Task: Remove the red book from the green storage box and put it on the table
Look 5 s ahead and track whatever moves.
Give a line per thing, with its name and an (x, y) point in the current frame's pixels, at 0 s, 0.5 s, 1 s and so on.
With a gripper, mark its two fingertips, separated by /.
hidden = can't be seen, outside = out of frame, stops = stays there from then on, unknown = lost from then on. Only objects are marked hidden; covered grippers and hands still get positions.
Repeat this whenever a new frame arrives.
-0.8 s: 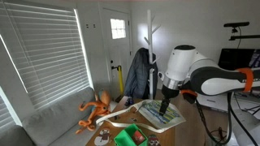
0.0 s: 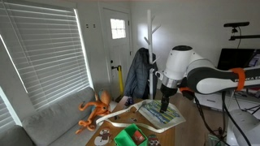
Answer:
gripper: (163, 101)/(162, 111) (157, 104)/(161, 115) (154, 113)/(162, 125) (151, 116)/(159, 128) (141, 122)/(149, 134) (140, 123)/(147, 135) (139, 125)/(146, 137) (137, 126)/(144, 138) (136, 127)/(143, 139) (135, 129)/(143, 141) (135, 131)/(142, 142)

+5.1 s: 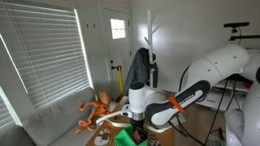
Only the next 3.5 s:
red book: (138, 137) (136, 133) (137, 119) (141, 109) (140, 109) (131, 111) (122, 114) (129, 116)
gripper: (135, 132)/(142, 142) (134, 129)/(141, 139) (137, 112)/(142, 121) (145, 105)/(145, 112) (145, 106)/(144, 112) (132, 104)/(130, 110) (123, 110)/(121, 116) (134, 111)/(132, 118)

